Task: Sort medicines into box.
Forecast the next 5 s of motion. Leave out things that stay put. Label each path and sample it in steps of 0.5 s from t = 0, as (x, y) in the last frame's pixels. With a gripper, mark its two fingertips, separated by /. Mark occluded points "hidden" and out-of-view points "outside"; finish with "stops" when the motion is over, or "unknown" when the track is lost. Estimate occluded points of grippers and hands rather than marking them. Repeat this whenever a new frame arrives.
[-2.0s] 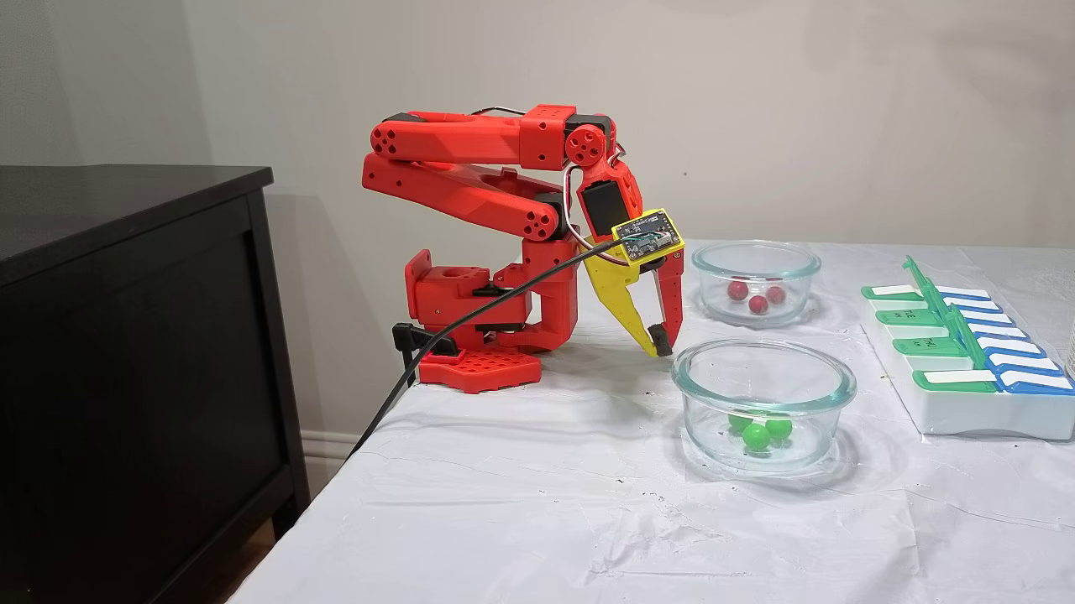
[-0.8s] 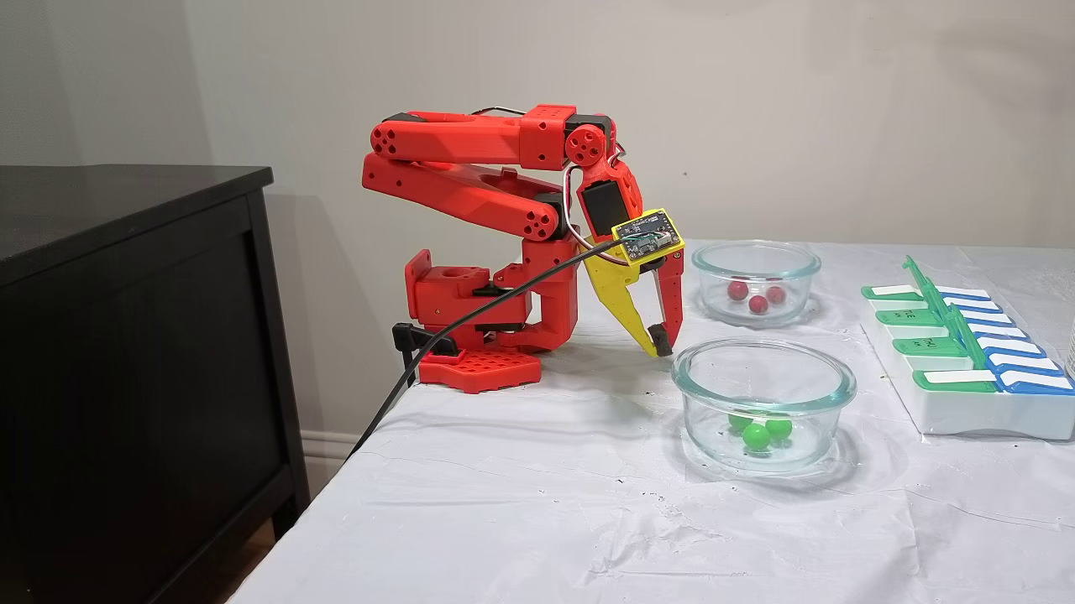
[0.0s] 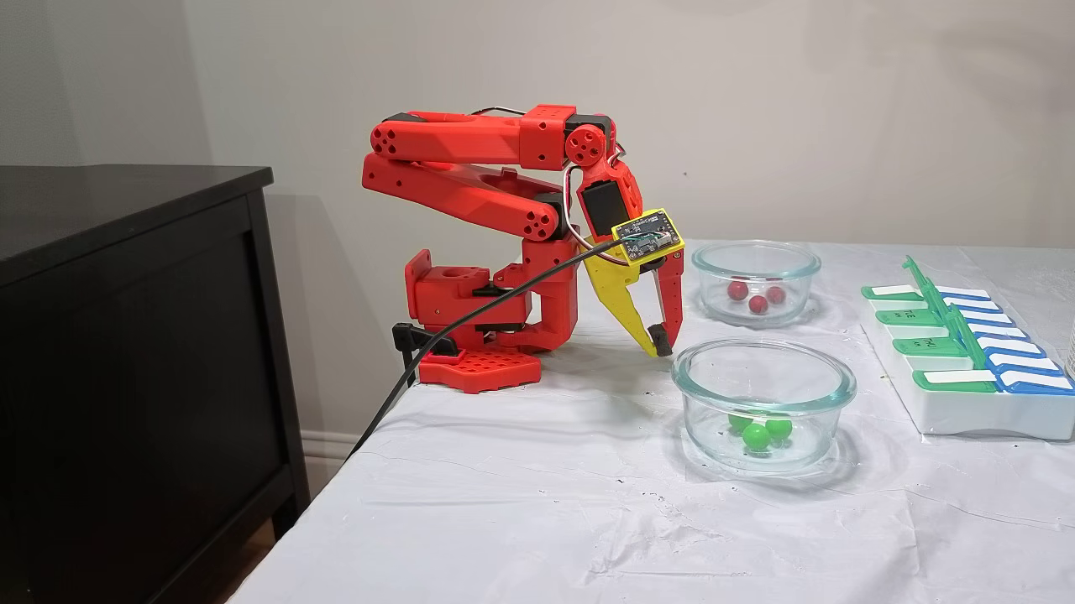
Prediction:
robot gripper: (655, 357)/(665, 354) (662, 349)/(674, 344) (700, 275)/(710, 267) (713, 257)/(723, 251) (725, 239)/(736, 234) (737, 221)/(749, 218) (732, 237)/(749, 230) (725, 258)/(749, 247) (719, 273)/(750, 259) (717, 280)/(748, 267) (716, 285)/(743, 273)

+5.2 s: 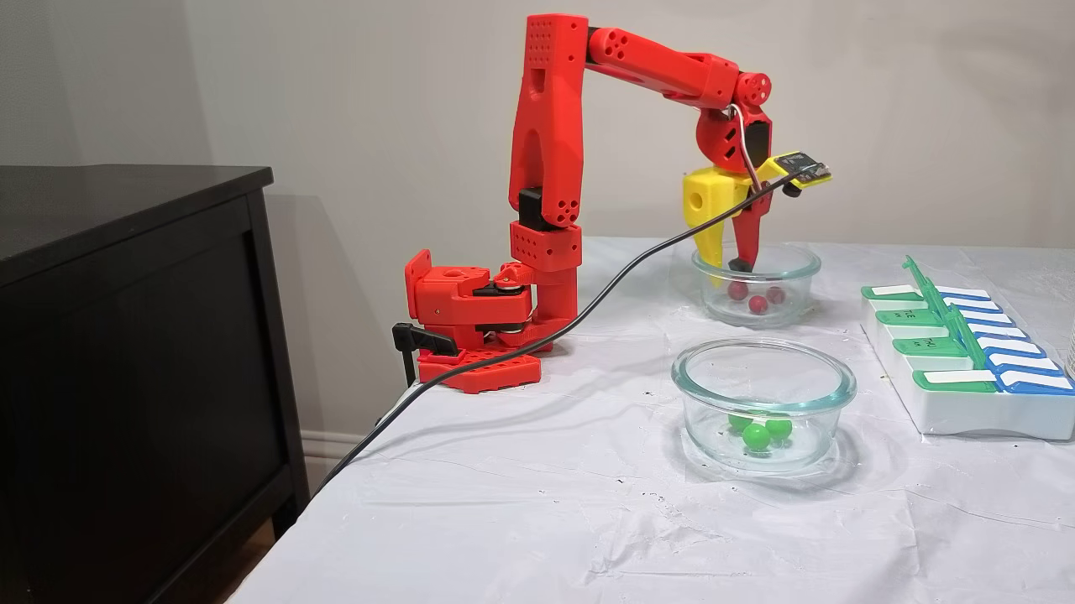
red ball: (758, 304) (756, 304) (754, 304) (739, 306) (734, 305) (741, 304) (747, 305) (736, 303) (725, 301) stops
robot gripper: (716, 287)/(741, 275) (717, 295)/(740, 286) (719, 304)/(742, 299) (720, 305)/(733, 297) (720, 303)/(743, 297) (718, 301)/(749, 296) (717, 297)/(744, 292) (714, 289)/(738, 283) (711, 280)/(732, 274) (708, 287)/(735, 284) (707, 296)/(741, 297)

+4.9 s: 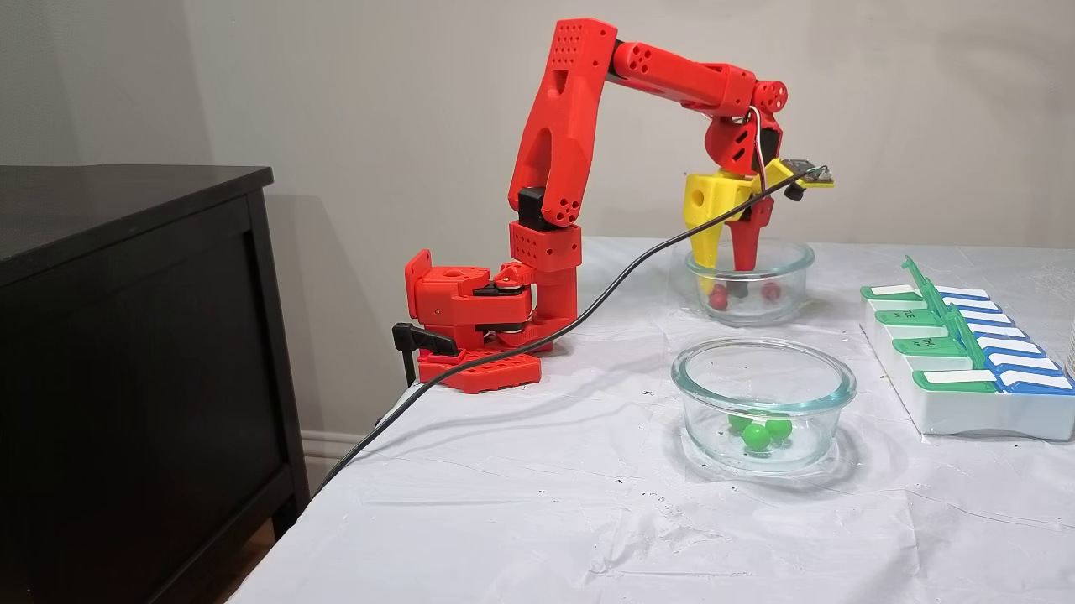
red ball: (717, 300) (720, 300) (719, 300) (723, 301) (741, 304) (732, 304) (735, 305) stops
red ball: (771, 290) (772, 293) (771, 292) (769, 291) (758, 292) (741, 298) stops

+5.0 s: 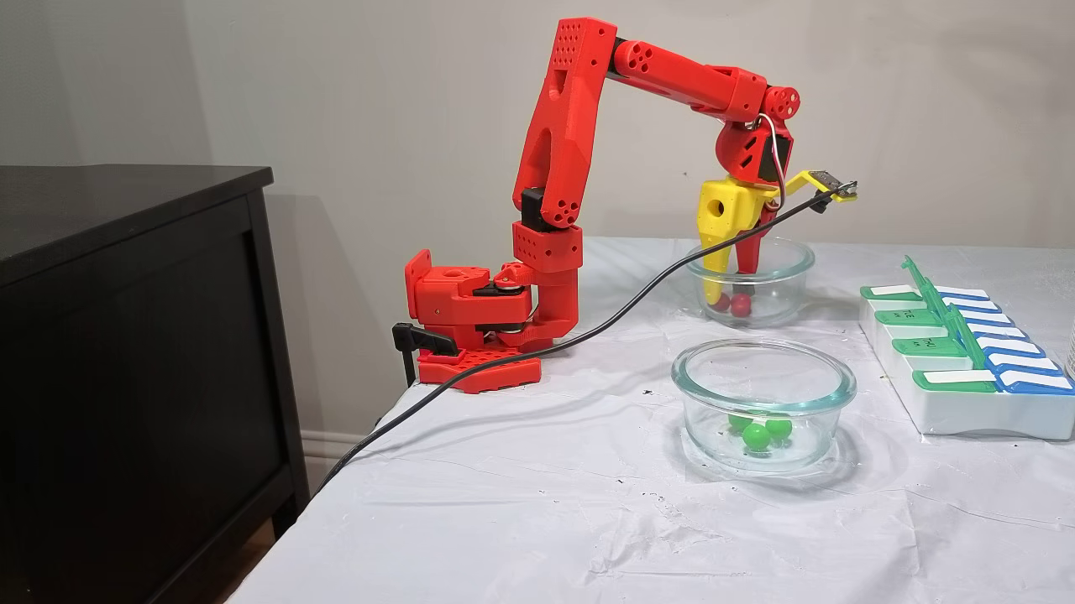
red ball: (719, 302) (719, 301) (719, 299) (720, 298) (748, 271) (816, 247) (863, 266) (876, 272) (882, 282) hidden hidden
robot gripper: (712, 305)/(741, 295) (712, 307)/(736, 296) (711, 308)/(730, 297) (711, 308)/(728, 297) (739, 283)/(758, 274) (806, 261)/(831, 253) (852, 282)/(881, 273) (866, 289)/(895, 278) (870, 305)/(903, 288) (862, 310)/(898, 291) (839, 286)/(852, 282)

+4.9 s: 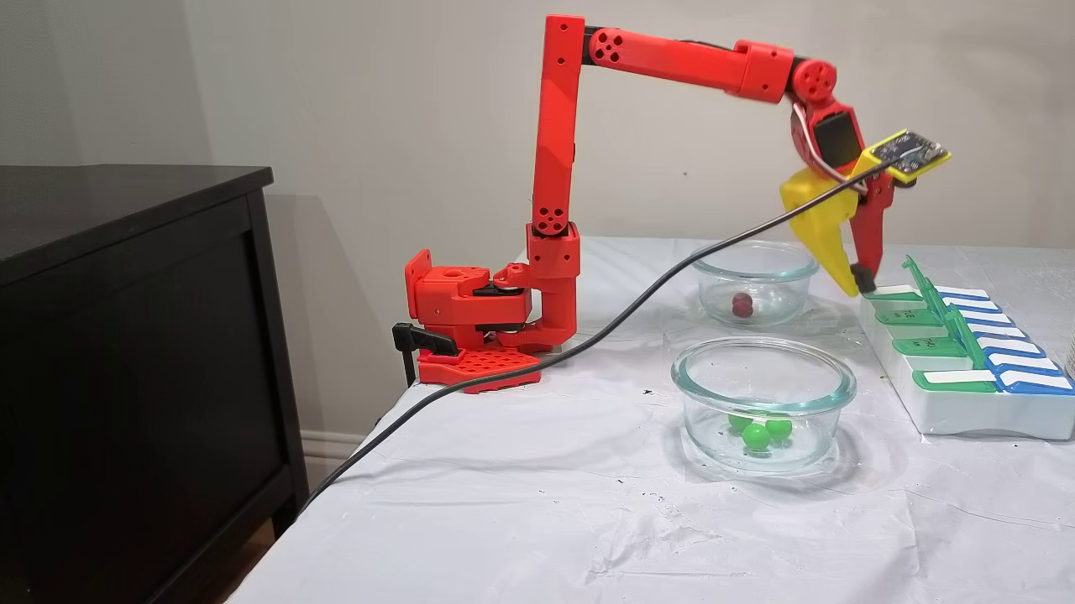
red ball: (742, 302) (742, 302) (742, 302) (742, 302) (742, 302) (738, 302) (732, 302) (731, 300) (736, 287) (779, 242) (862, 273)
robot gripper: (855, 297)/(868, 292) (773, 243)/(786, 240) (734, 267)/(764, 263) (722, 286)/(758, 277) (726, 296)/(760, 287) (725, 309)/(763, 302) (720, 309)/(753, 302) (719, 310)/(742, 302) (725, 298)/(748, 290) (768, 255)/(793, 247) (850, 288)/(880, 278)

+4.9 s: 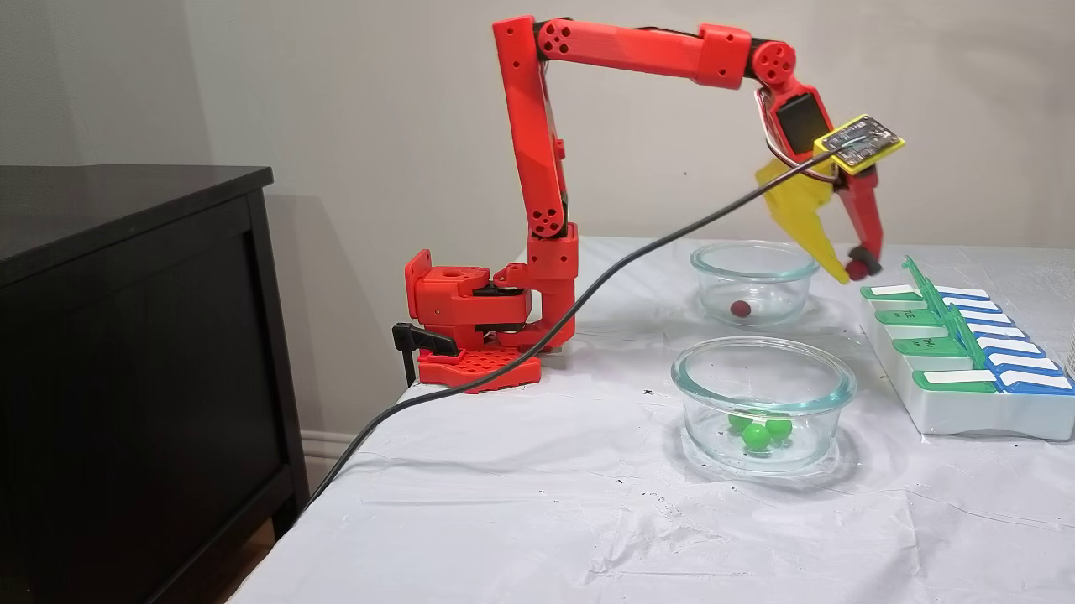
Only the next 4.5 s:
red ball: (857, 268) (883, 290) (909, 311) hidden hidden hidden hidden hidden hidden hidden
robot gripper: (845, 284)/(875, 273) (870, 306)/(900, 295) (895, 328)/(925, 316) (898, 332)/(937, 314) (849, 299)/(878, 283) (790, 257)/(803, 247) (753, 267)/(762, 259) (735, 285)/(742, 277) (737, 296)/(742, 285) (740, 312)/(742, 298)

